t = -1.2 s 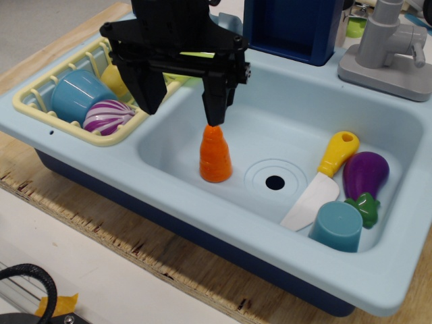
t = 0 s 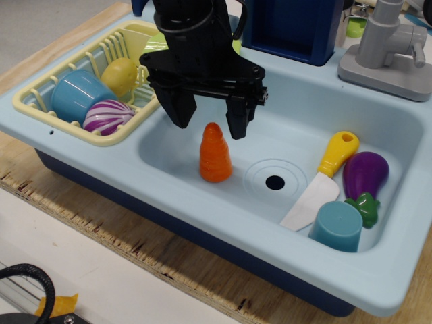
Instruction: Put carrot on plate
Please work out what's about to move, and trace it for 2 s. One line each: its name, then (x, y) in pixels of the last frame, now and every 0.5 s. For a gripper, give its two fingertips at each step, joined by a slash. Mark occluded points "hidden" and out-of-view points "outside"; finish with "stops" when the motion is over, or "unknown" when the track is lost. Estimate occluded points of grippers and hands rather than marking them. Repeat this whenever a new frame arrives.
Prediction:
orange toy carrot: (215, 155) (216, 155) (217, 150) (218, 124) (216, 78)
black robot gripper: (183, 127)/(238, 138) (189, 141)/(234, 151) (196, 148)/(232, 155) (196, 122)/(232, 130) (194, 76)/(230, 84)

